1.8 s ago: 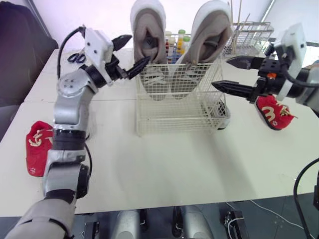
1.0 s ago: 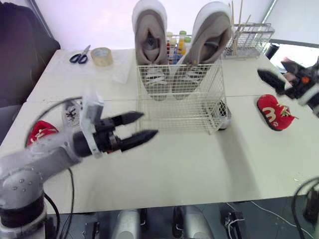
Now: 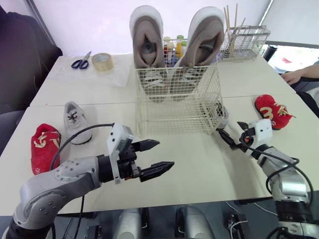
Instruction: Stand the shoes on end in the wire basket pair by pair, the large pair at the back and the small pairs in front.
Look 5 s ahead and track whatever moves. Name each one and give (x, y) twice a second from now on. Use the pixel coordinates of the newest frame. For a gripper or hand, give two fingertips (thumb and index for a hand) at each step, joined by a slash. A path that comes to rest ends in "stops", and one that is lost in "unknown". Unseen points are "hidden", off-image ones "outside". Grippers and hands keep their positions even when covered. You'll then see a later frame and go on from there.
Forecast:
small white sneaker: (214, 113) (213, 111) (212, 110) hidden hidden hidden (175, 114) (170, 144) (168, 143) (167, 143) (169, 138)
small white sneaker: (77, 123) (74, 125) (71, 126) (68, 127) (66, 128) (64, 128) (67, 127) (67, 127) (69, 126) (70, 125) (71, 125)
small red sneaker: (272, 112) (269, 110) (266, 109) (265, 107) (264, 105) (265, 104) (268, 105) stops
small red sneaker: (46, 149) (43, 152) (39, 154) (36, 157) (34, 159) (32, 161) (35, 158) (35, 158) hidden hidden hidden
left gripper: (160, 142)/(174, 163) (157, 142)/(172, 162) (152, 141)/(167, 160) (142, 137)/(156, 154) (132, 133)/(145, 149) (117, 127)/(127, 142) (101, 113)/(105, 128) (151, 114)/(148, 135) (164, 123)/(160, 147) (167, 127)/(164, 148) (167, 126)/(168, 140)
right gripper: (237, 122)/(218, 129) (229, 116)/(214, 125) (223, 112)/(211, 121) outside outside outside (190, 82)/(205, 106) (173, 114)/(202, 128) (169, 116)/(196, 128) (167, 116)/(193, 128) (168, 95)/(198, 123)
human hand: (289, 84)/(281, 76) (284, 83)/(277, 75) (281, 81)/(274, 74) (280, 78)/(273, 71) (279, 75)/(272, 68) (279, 73)/(273, 66) (283, 74)/(277, 67) outside outside outside outside

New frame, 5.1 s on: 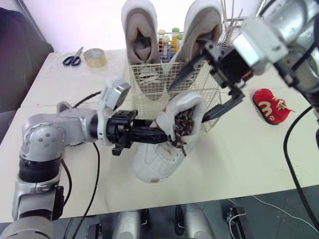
small white sneaker: (169, 137) (167, 116) (172, 110) (177, 105) (186, 92) (204, 67) (221, 42) (201, 65) (198, 84) stops
left gripper: (167, 125)/(168, 138) (162, 110)/(167, 119) (167, 104)/(173, 114) (172, 98)/(179, 110) (171, 97)/(179, 110) (159, 103)/(172, 117) (148, 110)/(164, 124) (148, 109)/(165, 123) (145, 112)/(162, 125) (136, 111)/(151, 123) (92, 107)/(101, 113)
right gripper: (168, 90)/(199, 122) (231, 41)/(230, 62) (214, 57)/(212, 73) (197, 74)/(194, 84) (193, 75)/(189, 82) (209, 53)/(204, 61) (224, 31)/(219, 39) (207, 52)/(202, 61) (205, 66)/(198, 77) (207, 63)/(197, 82) (180, 67)/(183, 94)
human hand: outside outside outside outside (290, 81)/(282, 72) (290, 80)/(282, 72) (289, 79)/(282, 71) outside (283, 74)/(276, 69) (284, 75)/(277, 70) outside

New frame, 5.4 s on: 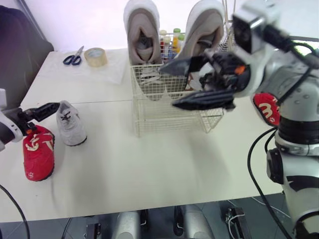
small white sneaker: (71, 123) (66, 126) (67, 126) (70, 123) (49, 73) (106, 40) (141, 45) (156, 57) (156, 68) (157, 80) (158, 87)
small red sneaker: (39, 153) (32, 158) (33, 159) (39, 156) (36, 156) (36, 156) (37, 156) stops
left gripper: (57, 103)/(61, 105) (62, 116)/(65, 118) (66, 121)/(69, 124) (65, 119)/(68, 121) (42, 72)/(46, 74) (93, 35)/(99, 39) (127, 45)/(134, 48) (138, 61)/(147, 65) (129, 73)/(145, 77) (121, 85)/(142, 90) (113, 100)/(136, 108)
right gripper: (159, 70)/(171, 104) (150, 100)/(157, 133) (172, 113)/(180, 146) (172, 112)/(178, 143) (184, 92)/(185, 121) (205, 68)/(200, 95) (224, 70)/(216, 94) (232, 76)/(223, 98) (226, 78)/(217, 99) (220, 79)/(212, 100) (231, 77)/(221, 93)
human hand: outside (283, 73)/(277, 66) (281, 72)/(274, 67) (288, 80)/(281, 77) outside outside outside (314, 113)/(308, 106) outside outside outside

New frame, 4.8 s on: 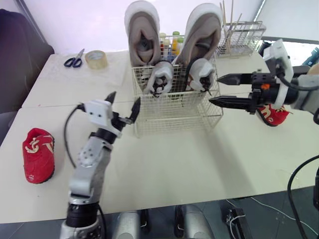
small white sneaker: (198, 85) (200, 85) (199, 85) (196, 86) (193, 85) (192, 84) (190, 84) (188, 82) (189, 82) (190, 83) (192, 83)
small white sneaker: (157, 87) (159, 87) (158, 88) (156, 89) (153, 89) (151, 89) (149, 89) (148, 88) (147, 87) (149, 87) hidden
small red sneaker: (270, 108) (271, 109) (271, 109) (268, 108) (242, 89) (200, 58) (157, 27) (155, 123) (155, 150) (156, 145) (153, 121)
small red sneaker: (38, 156) (40, 154) (41, 155) (40, 157) (37, 159) (34, 161) (30, 163) (29, 165) (29, 165) (31, 162) (34, 160)
left gripper: (116, 92)/(140, 97) (108, 113)/(130, 124) (164, 140)/(181, 163) (179, 154)/(198, 178) (163, 150)/(181, 170) (134, 140)/(148, 157) (105, 130)/(115, 144) (109, 127)/(115, 147) (134, 141)/(136, 164) (142, 146)/(144, 159) (141, 128)/(145, 135)
right gripper: (216, 80)/(208, 101) (254, 73)/(240, 81) (290, 110)/(267, 113) (287, 115)/(266, 118) (265, 89)/(249, 96) (242, 53)/(230, 66) (219, 17)/(212, 36) (178, 82)/(197, 103) (161, 112)/(186, 122) (163, 80)/(184, 111) (168, 64)/(180, 96)
human hand: outside outside (309, 104)/(300, 97) (306, 103)/(297, 96) (303, 101)/(295, 93) (303, 99)/(294, 92) (302, 97)/(294, 90) outside outside outside outside

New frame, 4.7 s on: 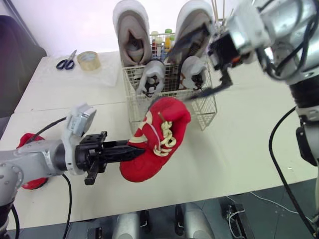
small white sneaker: (190, 83) (194, 83) (196, 84) (196, 84) (196, 84) (196, 84) (196, 84) (196, 84) (197, 83) (198, 82) (194, 80)
small white sneaker: (150, 87) hidden hidden hidden (155, 87) (154, 87) (155, 87) (154, 87) (155, 87) (157, 86) (153, 86)
small red sneaker: (156, 139) (152, 108) (149, 87) (150, 94) (187, 59) (193, 76) (190, 94) (192, 98) (196, 99) (200, 99) (196, 98)
small red sneaker: (32, 161) (35, 158) (37, 156) (37, 156) (37, 156) (36, 157) (37, 157) (36, 158) (36, 158) (36, 158) (31, 163)
left gripper: (142, 142)/(146, 150) (140, 119)/(145, 125) (140, 103)/(145, 107) (140, 106)/(150, 113) (123, 112)/(133, 124) (124, 113)/(133, 126) (127, 113)/(136, 125) (128, 113)/(137, 124) (128, 114)/(138, 124) (128, 114)/(137, 125) outside
right gripper: (166, 56)/(184, 100) (169, 70)/(177, 93) (169, 81)/(169, 90) (163, 87)/(159, 94) (197, 56)/(193, 62) (204, 72)/(199, 79) (201, 90)/(197, 96) (203, 93)/(198, 102) (208, 93)/(202, 105) (215, 98)/(209, 109) (211, 59)/(208, 77)
human hand: outside outside (307, 103)/(298, 96) (306, 103)/(297, 95) outside (305, 102)/(297, 94) (305, 103)/(296, 94) (303, 103)/(294, 94) (303, 102)/(294, 94) (305, 103)/(297, 94) (303, 99)/(293, 90)

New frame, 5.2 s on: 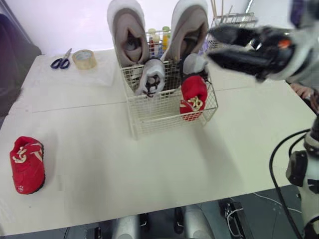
small white sneaker: (191, 79) (195, 80) (193, 80) (190, 80) (191, 80) (193, 81) (195, 82) (198, 82) stops
small white sneaker: (150, 86) (154, 85) (152, 85) (150, 86) (151, 86) (153, 86) hidden hidden hidden hidden (159, 87)
small red sneaker: (193, 98) (196, 98) (195, 98) (193, 98) (194, 98) (196, 98) (198, 99) (201, 99) stops
small red sneaker: (27, 165) (30, 162) (37, 162) (43, 163) (68, 120) (98, 65) (128, 58) (160, 81) (167, 92) (168, 99) (169, 107)
left gripper: outside outside outside (40, 157)/(44, 160) (61, 116)/(65, 119) (87, 64)/(92, 68) (114, 58)/(120, 64) (143, 82)/(149, 90) (140, 94)/(150, 103) (130, 103)/(144, 113) (119, 113)/(138, 123)
right gripper: (207, 31)/(206, 54) (157, 113)/(168, 145) (160, 119)/(169, 150) (163, 125)/(169, 155) (180, 103)/(182, 130) (201, 75)/(198, 98) (214, 80)/(210, 100) (223, 108)/(220, 123) (221, 116)/(218, 130) (217, 119)/(213, 132) (212, 121)/(208, 135)
human hand: (302, 97)/(291, 88) (302, 95)/(294, 88) (300, 95)/(291, 88) (297, 96)/(288, 88) (300, 99)/(291, 92) (304, 103)/(295, 96) outside outside outside outside (302, 104)/(293, 96)

